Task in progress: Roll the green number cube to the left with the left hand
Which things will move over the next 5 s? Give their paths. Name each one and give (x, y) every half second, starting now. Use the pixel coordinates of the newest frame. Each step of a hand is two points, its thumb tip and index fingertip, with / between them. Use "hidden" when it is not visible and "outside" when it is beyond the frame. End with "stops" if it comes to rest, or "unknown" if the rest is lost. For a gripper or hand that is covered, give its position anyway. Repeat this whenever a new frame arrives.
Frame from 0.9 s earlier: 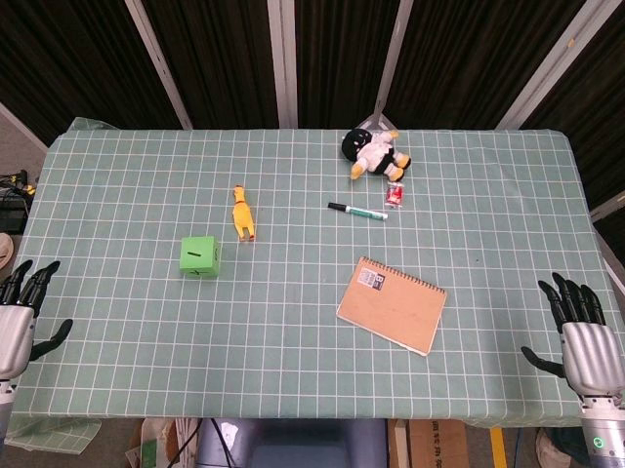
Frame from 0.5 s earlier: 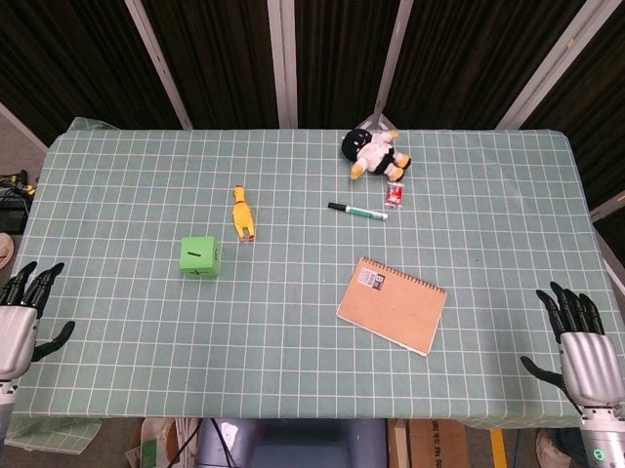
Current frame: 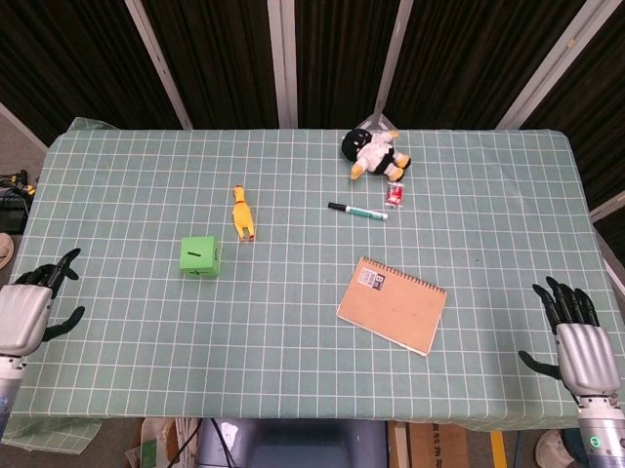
green number cube: (200, 256) (200, 256) (200, 256) (200, 256) (200, 256) (200, 256) (197, 258) (195, 259) (190, 262) (180, 266) (171, 270)
left robot hand: (82, 308)/(78, 250) (121, 259)/(145, 229) (166, 254)/(185, 230) (194, 260)/(212, 240) (200, 259)/(216, 241) (203, 259)/(218, 241) (207, 259)/(221, 241) (204, 261)/(218, 242) (190, 260)/(203, 242) (171, 260)/(182, 243) (152, 264)/(164, 247)

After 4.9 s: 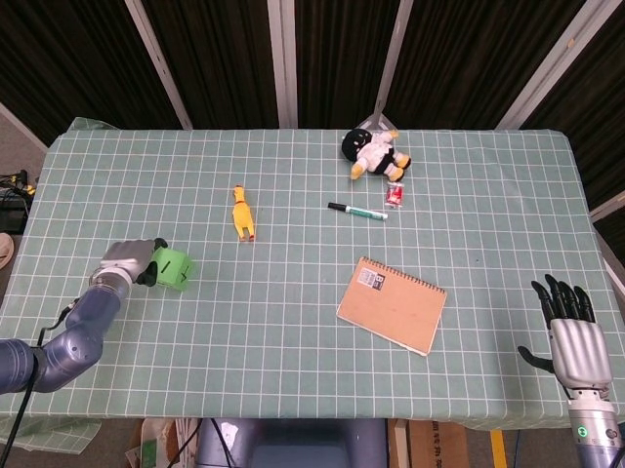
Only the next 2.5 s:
green number cube: (172, 269) (165, 272) (164, 280) (161, 288) (161, 296) (164, 301)
left robot hand: (154, 263)/(166, 246) (144, 269)/(156, 253) (141, 279)/(154, 262) (131, 291)/(145, 273) (124, 309)/(140, 291) (124, 325)/(141, 306)

